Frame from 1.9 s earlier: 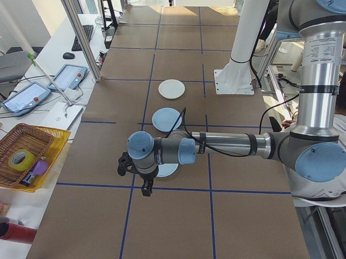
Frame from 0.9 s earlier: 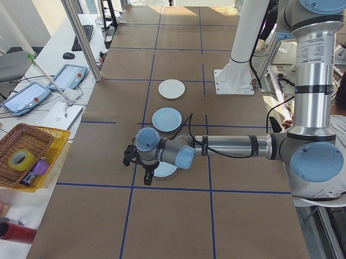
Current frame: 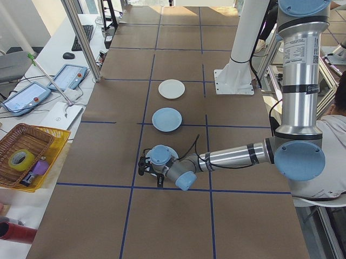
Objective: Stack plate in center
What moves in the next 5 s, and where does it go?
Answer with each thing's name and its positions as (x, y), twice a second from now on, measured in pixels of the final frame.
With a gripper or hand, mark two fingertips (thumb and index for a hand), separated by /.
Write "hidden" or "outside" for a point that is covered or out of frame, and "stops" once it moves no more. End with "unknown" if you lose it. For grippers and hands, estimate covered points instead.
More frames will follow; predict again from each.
light blue plate: (162, 161) (162, 161) (162, 160) (164, 149) (166, 138) (167, 129) (167, 121) stops
black robot gripper: (160, 187)/(161, 184) (160, 186)/(161, 183) (161, 184)/(161, 182) (161, 173)/(161, 171) (161, 162)/(162, 160) (164, 150)/(164, 147) (167, 137)/(167, 135) (168, 129)/(168, 126) (173, 114)/(173, 111) (180, 98)/(180, 94) (182, 96)/(182, 94)
human hand on the right: outside outside outside outside (333, 110)/(335, 105) (333, 110)/(335, 105) (333, 111)/(335, 106) (332, 108)/(335, 102) (332, 107)/(334, 102) (330, 109)/(333, 104) (324, 109)/(326, 104)

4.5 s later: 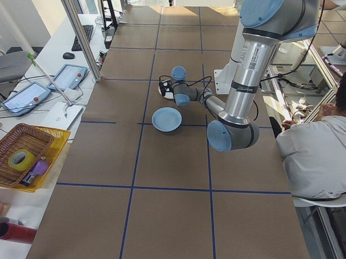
white plate: (171, 89) (171, 89) (171, 89) (171, 87) (170, 92) (168, 104) (167, 116) (167, 119) stops
black robot gripper: (180, 98)/(180, 94) (181, 97)/(181, 94) (182, 96)/(182, 94) (179, 97)/(179, 95) (175, 104)/(175, 102) (170, 118)/(170, 116) (165, 132)/(165, 129) (161, 139)/(161, 136) (156, 144)/(157, 141) (144, 162)/(146, 159) (143, 178)/(145, 176)
human hand on the right: (331, 109)/(334, 104) (324, 109)/(326, 104) (318, 109)/(320, 103) (318, 110)/(320, 104) (316, 111)/(318, 105) (313, 111)/(315, 105) (310, 111)/(312, 105) outside outside outside outside

